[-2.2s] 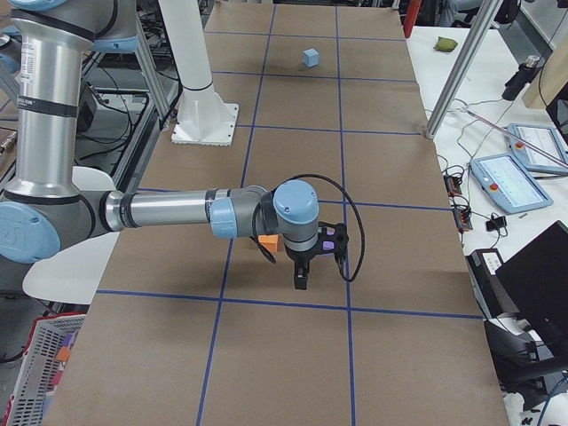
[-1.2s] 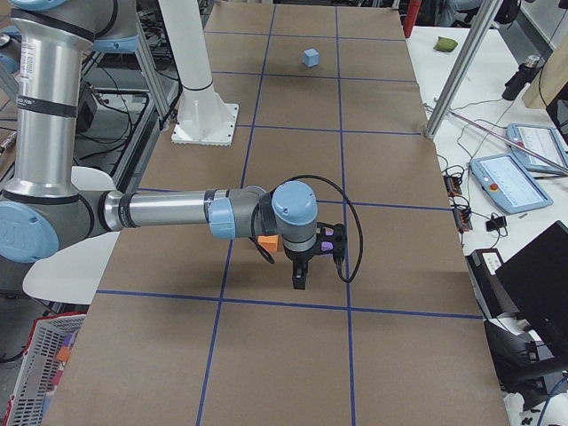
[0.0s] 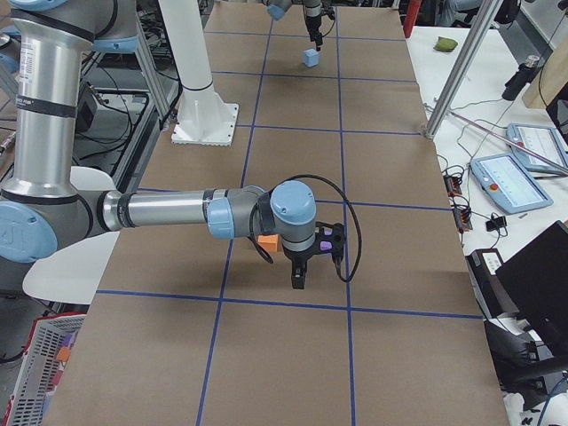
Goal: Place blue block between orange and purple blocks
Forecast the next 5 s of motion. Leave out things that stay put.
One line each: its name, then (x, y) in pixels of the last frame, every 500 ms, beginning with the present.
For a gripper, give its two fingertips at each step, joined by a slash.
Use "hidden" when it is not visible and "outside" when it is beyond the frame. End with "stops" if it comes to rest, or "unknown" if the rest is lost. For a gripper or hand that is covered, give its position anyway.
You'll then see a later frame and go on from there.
light blue block: (311, 58) (311, 58) (311, 58) (311, 58) (312, 58) (318, 61) (317, 73) hidden hidden hidden (317, 123)
robot's left gripper: (310, 48)/(315, 57) (307, 54)/(312, 63) (304, 57)/(309, 67) (303, 61)/(306, 69) (303, 60)/(305, 66) (312, 63)/(315, 69) (310, 81)/(311, 88) (315, 102)/(316, 109) (314, 117)/(315, 124) (313, 121)/(313, 128) (312, 122)/(311, 131)
robot's right gripper: (303, 251)/(301, 282) (303, 251)/(301, 283) (304, 250)/(302, 281) (306, 245)/(305, 276) (307, 237)/(306, 268) (308, 219)/(308, 249) (317, 198)/(315, 229) (345, 155)/(343, 185) (356, 115)/(354, 142) (356, 100)/(351, 126) (355, 95)/(350, 120)

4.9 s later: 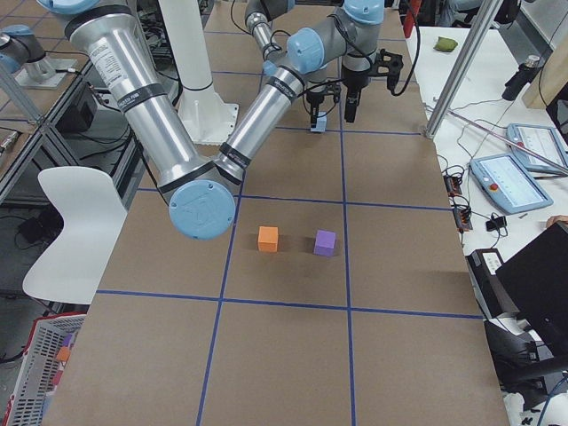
light blue block: (318, 122) (316, 124) (316, 124) (316, 124) (316, 124) (316, 124) (316, 124) (316, 124) (317, 121) (320, 112) (323, 111)
robot's left gripper: (313, 123)/(312, 130) (318, 112)/(318, 124) (332, 81)/(331, 93) (345, 40)/(343, 50) (350, 15)/(347, 24) (349, 8)/(345, 18) (348, 8)/(345, 18) (348, 9)/(345, 18) (346, 9)/(343, 19) (346, 9)/(342, 19) (340, 3)/(336, 11)
robot's right gripper: (355, 96)/(350, 121) (352, 85)/(348, 108) (339, 77)/(335, 97) (333, 77)/(330, 94) (329, 86)/(326, 100) (325, 104)/(323, 117) (318, 115)/(316, 127) (312, 120)/(311, 132) (316, 121)/(315, 131) (322, 113)/(321, 121) (325, 105)/(323, 114)

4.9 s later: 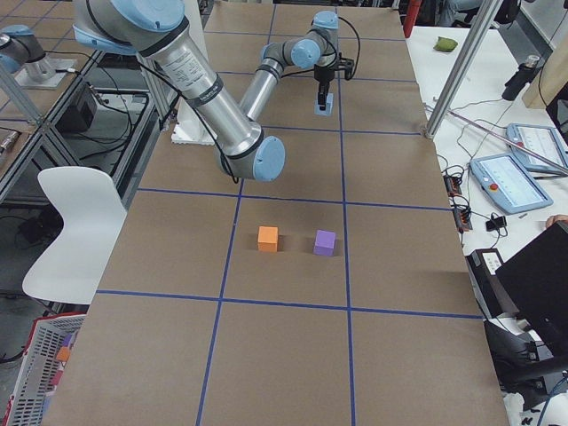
light blue block: (323, 105) (324, 144) (325, 184) (320, 208) (311, 217) (304, 223) (299, 228) (299, 233) (298, 238) stops
robot's left gripper: (341, 4)/(337, 13) outside/(334, 7) outside/(328, 8) stops
robot's right gripper: (324, 102)/(322, 111) (334, 134)/(334, 144) (328, 183)/(330, 195) (323, 211)/(323, 225) (312, 211)/(311, 225) (302, 215)/(301, 229) (300, 222)/(299, 235) (299, 228)/(298, 241) (299, 232)/(298, 245) (303, 229)/(302, 248) (310, 218)/(308, 240)

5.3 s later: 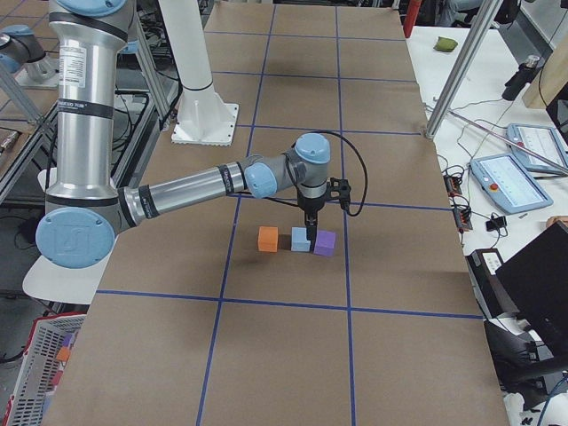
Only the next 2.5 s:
robot's left gripper: outside/(326, 9) (327, 0)/(324, 9) outside/(319, 3) outside stops
robot's right gripper: (310, 215)/(311, 239) (303, 258)/(309, 288) (298, 274)/(304, 307) stops

